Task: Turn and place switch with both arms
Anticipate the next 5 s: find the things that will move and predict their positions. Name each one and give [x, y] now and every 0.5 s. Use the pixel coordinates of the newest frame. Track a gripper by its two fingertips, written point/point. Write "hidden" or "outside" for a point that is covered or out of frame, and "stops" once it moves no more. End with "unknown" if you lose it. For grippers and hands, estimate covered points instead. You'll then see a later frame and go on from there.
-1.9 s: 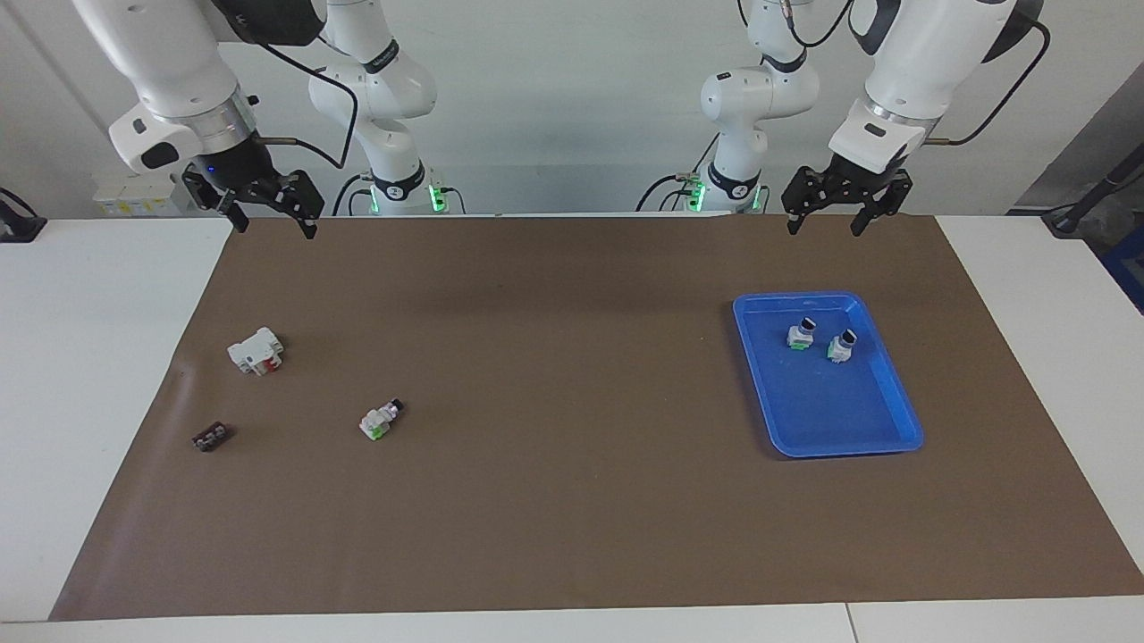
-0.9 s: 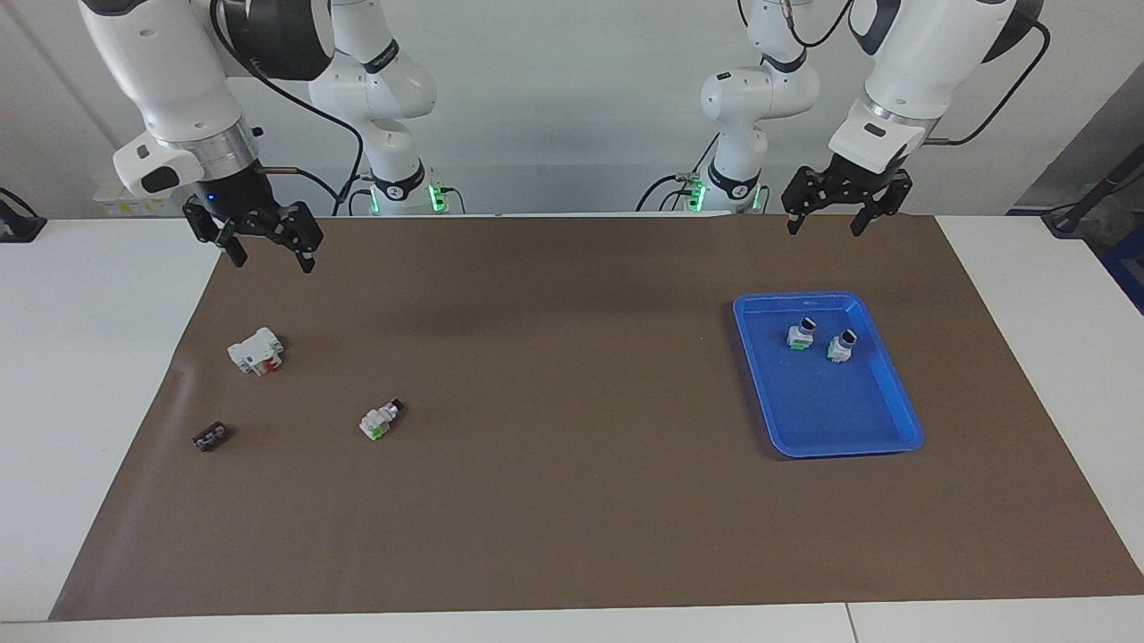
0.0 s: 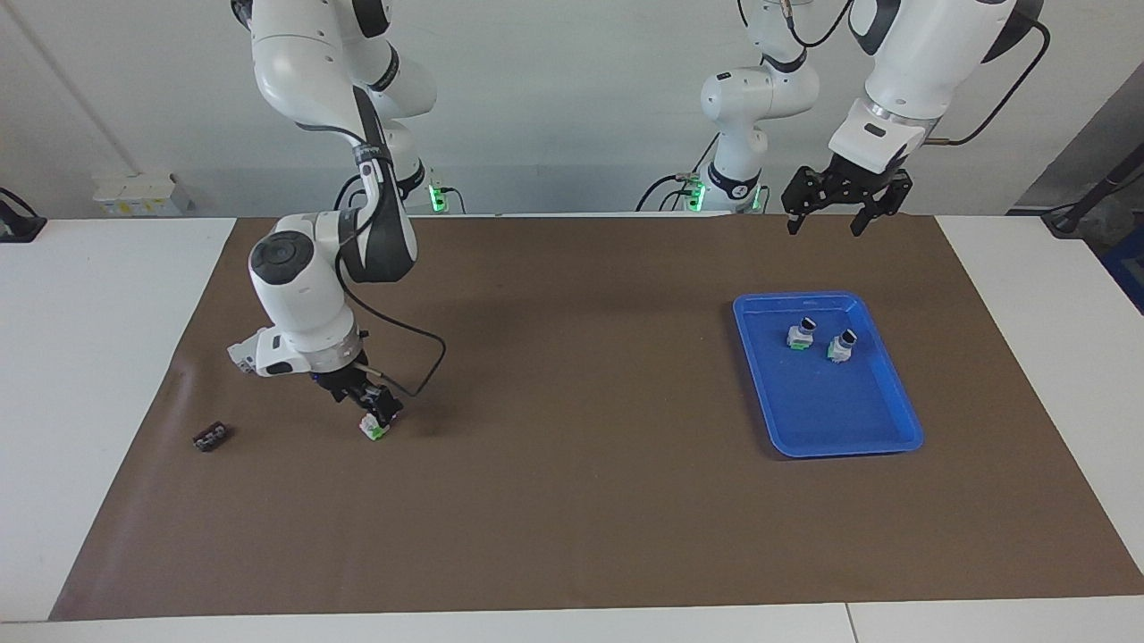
white and green switch with black knob: [381, 420] [381, 420] [381, 420] [379, 422] [374, 415] [400, 341] [461, 267] [564, 247] [603, 238] stops
robot's left gripper: [795, 230]/[855, 230] [795, 230]/[855, 230] [795, 229]/[855, 230] [795, 229]/[855, 230] [795, 229]/[855, 230] [793, 230]/[851, 231] [753, 229]/[794, 225] [701, 220]/[721, 214] [664, 210]/[675, 205] [623, 211]/[633, 207] [620, 217]/[628, 214]
robot's right gripper: [342, 399]/[383, 422] [363, 402]/[398, 430] [365, 413]/[399, 441] [366, 416]/[395, 440] [365, 418]/[377, 428] [384, 341]/[393, 352] [477, 251]/[480, 266] [596, 237]/[598, 253] [600, 243]/[603, 258] stops

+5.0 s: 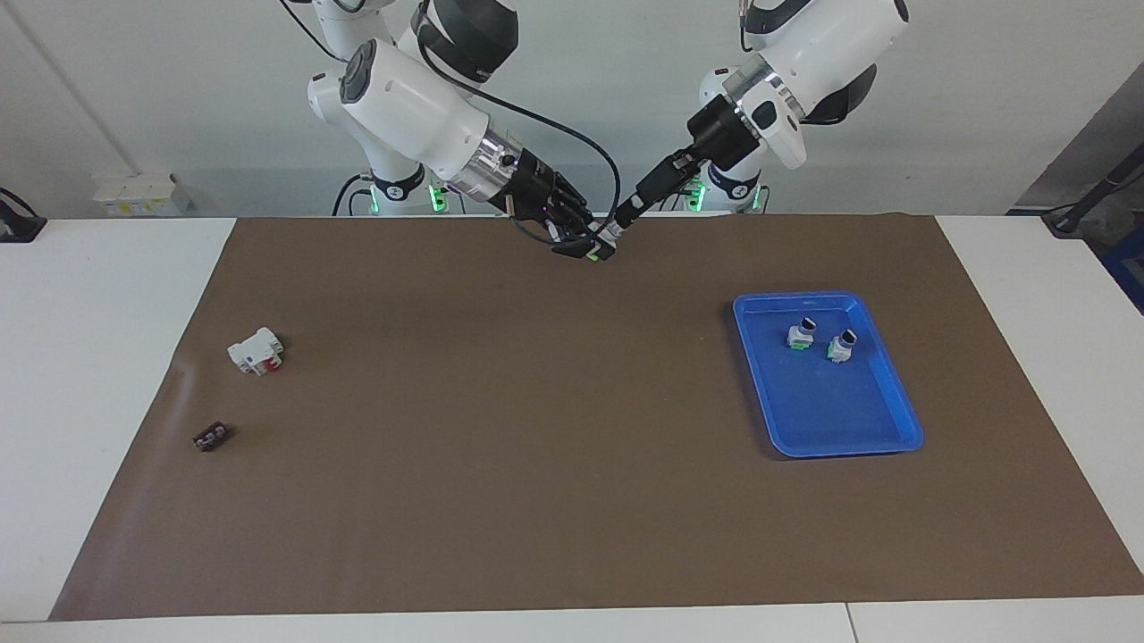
white and green switch with black knob: [604, 238] [604, 238] [604, 239] [604, 239] [607, 242] [614, 246] [619, 249] [646, 267] [677, 288] [737, 310] [799, 332]
robot's left gripper: [620, 217]/[628, 214] [617, 218]/[621, 216] [617, 219]/[619, 218] [618, 220]/[619, 218] [622, 224]/[620, 220] [631, 229]/[627, 224] [638, 233]/[634, 228] [644, 237]/[640, 232] [697, 272]/[691, 268] [763, 289]/[759, 285] [813, 317]/[810, 314]
robot's right gripper: [605, 239]/[609, 255] [605, 240]/[608, 255] [604, 241]/[607, 256] [605, 241]/[608, 256] [607, 243]/[610, 258] [612, 246]/[616, 261] [619, 249]/[622, 264] [617, 248]/[622, 265] [569, 225]/[590, 256] [455, 274]/[500, 285] [338, 303]/[396, 310]

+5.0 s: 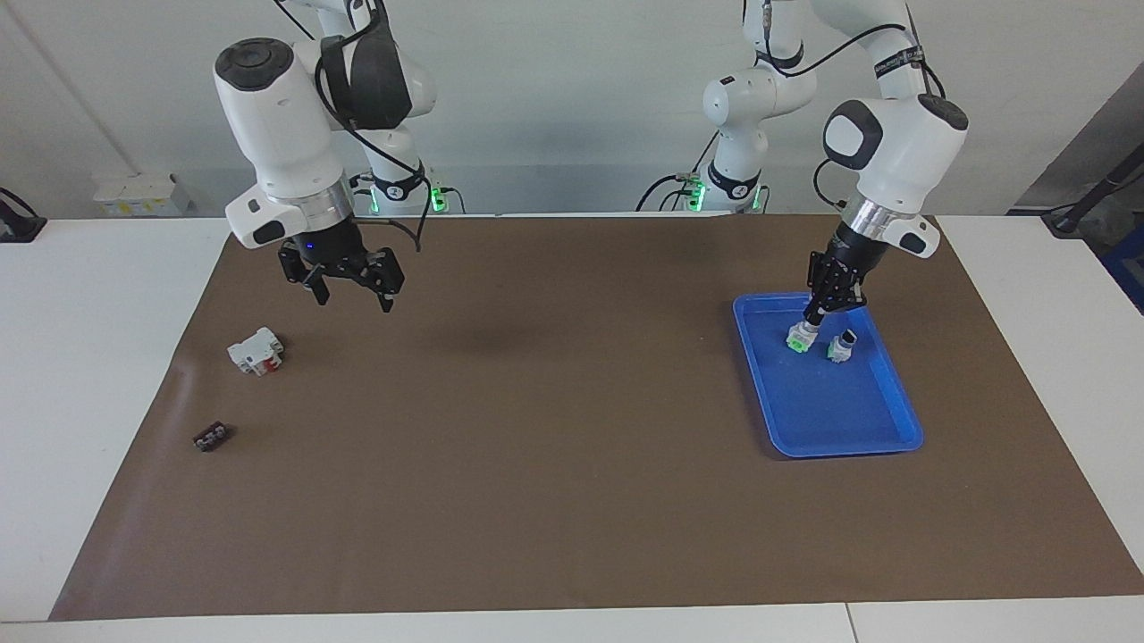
white and green switch with black knob: [804, 334] [799, 362] [808, 403] stops
robot's left gripper: [815, 320]/[812, 317] [818, 334]/[818, 325] [836, 331]/[849, 313] [822, 281]/[851, 271] [741, 240]/[777, 235] [786, 238]/[826, 236] [822, 257]/[862, 256] [840, 264]/[881, 261] [880, 261]/[920, 257] [879, 256]/[939, 250] [877, 263]/[938, 257]
robot's right gripper: [331, 302]/[389, 309] [233, 252]/[298, 261] [229, 239]/[293, 248] [237, 221]/[301, 229] stops

